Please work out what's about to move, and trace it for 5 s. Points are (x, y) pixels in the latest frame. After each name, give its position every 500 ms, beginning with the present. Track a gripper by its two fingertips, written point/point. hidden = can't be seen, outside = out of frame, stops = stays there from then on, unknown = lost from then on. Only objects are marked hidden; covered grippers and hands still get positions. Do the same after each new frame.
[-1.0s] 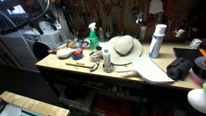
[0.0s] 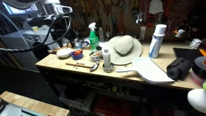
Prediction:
small white bottle: (107, 59) (107, 59) (107, 59) (107, 59) (107, 59) (108, 56) (110, 52) (112, 47) (118, 54) (124, 59) (125, 59)
gripper: (74, 47)/(63, 47) (90, 63)/(81, 60) (95, 59)/(87, 55) (110, 54)/(102, 49) (112, 57)/(105, 53) (111, 58)/(106, 55) (108, 52)/(104, 50) (113, 40)/(109, 37) (121, 53)/(119, 49) (126, 58)/(125, 54) (127, 61)/(126, 57)

